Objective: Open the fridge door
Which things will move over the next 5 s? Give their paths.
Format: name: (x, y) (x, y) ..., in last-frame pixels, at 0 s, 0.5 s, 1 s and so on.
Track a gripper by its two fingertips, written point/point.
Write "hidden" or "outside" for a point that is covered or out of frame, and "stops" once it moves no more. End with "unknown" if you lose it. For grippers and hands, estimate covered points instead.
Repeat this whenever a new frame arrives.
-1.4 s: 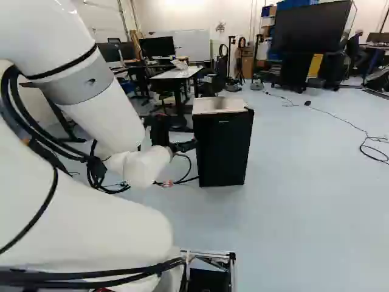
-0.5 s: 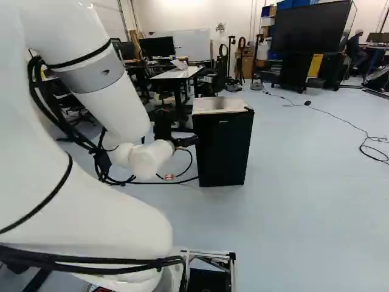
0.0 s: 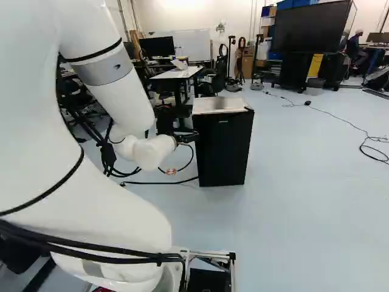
robot's right gripper: (170, 133)/(196, 134) (172, 130)/(197, 130) (173, 126)/(196, 126) (170, 124)/(193, 124) (166, 123)/(188, 123) (162, 122)/(184, 124) (160, 124)/(181, 127) (160, 126)/(180, 130) (165, 128)/(184, 133) (171, 130)/(188, 136) (175, 132)/(191, 139)

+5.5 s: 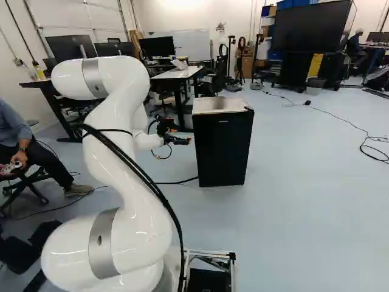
robot's right gripper: (178, 130)/(192, 139) (179, 128)/(193, 137) (183, 126)/(196, 135) (186, 125)/(198, 134) (186, 124)/(199, 133) (186, 125)/(199, 133) (186, 125)/(199, 132) (187, 124)/(200, 132) (189, 124)/(202, 132) (191, 124)/(204, 132) (193, 124)/(205, 132)

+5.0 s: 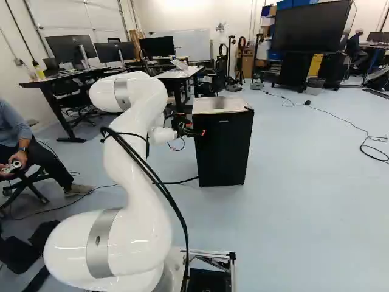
robot's right gripper: (193, 124)/(205, 132) (195, 126)/(207, 134) (196, 132)/(208, 141) (190, 131)/(202, 140) (187, 127)/(198, 136) (186, 124)/(198, 134) (186, 120)/(198, 130) (186, 120)/(198, 129) (187, 120)/(198, 129) stops

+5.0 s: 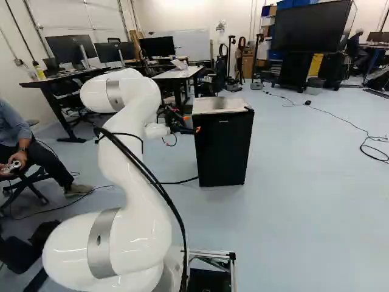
black mini fridge door: (222, 148) (222, 148) (223, 151) (225, 156) (229, 160) (232, 163) (233, 163) stops
thick black cord: (162, 182) (162, 182) (162, 183) (162, 184) (165, 193) (170, 199) (170, 200) (171, 200) stops
robot's right gripper: (189, 119)/(201, 128) (193, 119)/(204, 129) (197, 124)/(207, 135) (202, 137)/(209, 150) (208, 147)/(211, 163) (211, 150)/(213, 167) (212, 147)/(214, 164) (212, 142)/(213, 158) (210, 138)/(211, 155) (220, 137)/(220, 154) (231, 137)/(229, 155)

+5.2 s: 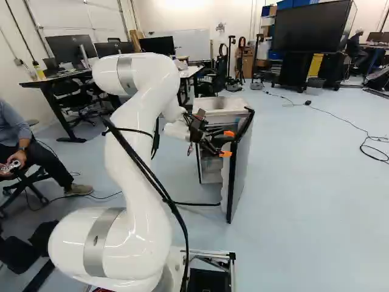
black mini fridge door: (236, 165) (241, 166) (250, 167) (256, 167) (261, 167) stops
thick black cord: (174, 203) (180, 206) (187, 209) (192, 211) (197, 213) stops
robot's right gripper: (235, 137)/(232, 156) (246, 138)/(241, 157) (258, 140)/(250, 160) (270, 142)/(259, 162) (282, 144)/(270, 165) (283, 142)/(272, 164) (274, 131)/(272, 152) (260, 123)/(266, 141) (245, 123)/(257, 137) (228, 127)/(244, 138) (224, 128)/(240, 138)

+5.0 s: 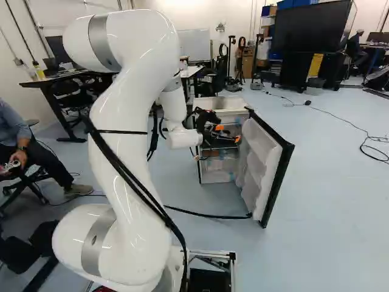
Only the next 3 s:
robot's right gripper: (224, 128)/(240, 138) (221, 127)/(238, 136) (213, 124)/(232, 133) (200, 124)/(222, 130) (185, 128)/(209, 132) (174, 134)/(200, 136) (168, 138)/(195, 139)

